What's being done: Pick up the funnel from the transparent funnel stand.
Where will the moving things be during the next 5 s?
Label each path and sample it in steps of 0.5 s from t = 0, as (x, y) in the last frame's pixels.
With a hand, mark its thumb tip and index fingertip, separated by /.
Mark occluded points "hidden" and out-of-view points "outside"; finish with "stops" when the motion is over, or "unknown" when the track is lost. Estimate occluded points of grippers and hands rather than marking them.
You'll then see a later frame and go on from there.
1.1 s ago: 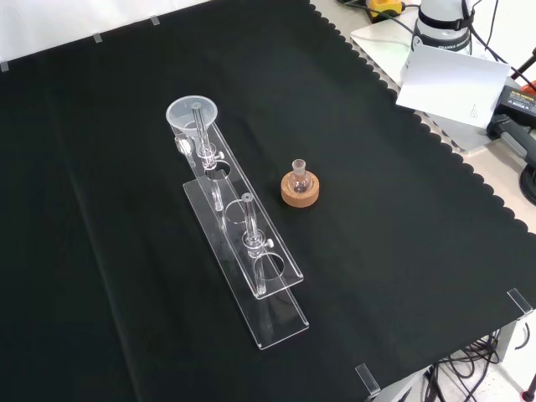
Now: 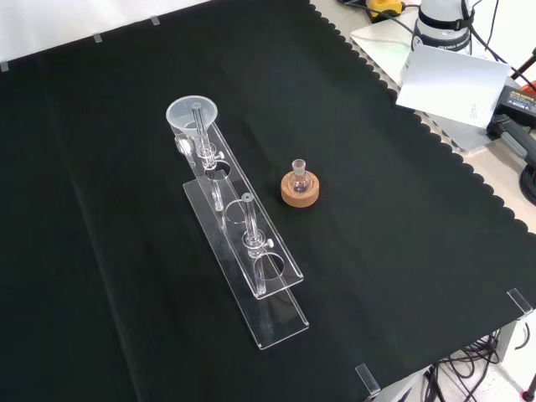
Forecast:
white five-fingered robot hand: outside outside outside (238, 7)/(172, 0) (238, 49)/(166, 37) (245, 75)/(165, 64) (235, 99)/(156, 96) (230, 111)/(152, 113) (232, 116)/(152, 119) (233, 119)/(152, 122) (232, 122)/(152, 125)

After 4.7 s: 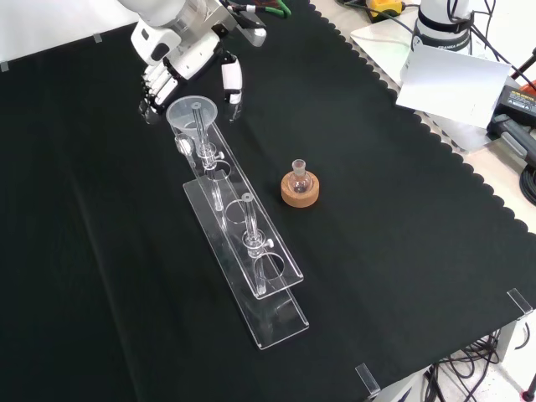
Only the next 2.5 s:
translucent plastic funnel: (192, 118) (192, 118) (192, 118) (192, 118) (193, 113) (190, 90)
white five-fingered robot hand: (233, 121)/(152, 123) (231, 123)/(152, 126) (229, 126)/(153, 129) (225, 129)/(158, 132) (222, 122)/(157, 119) (220, 102)/(153, 95)

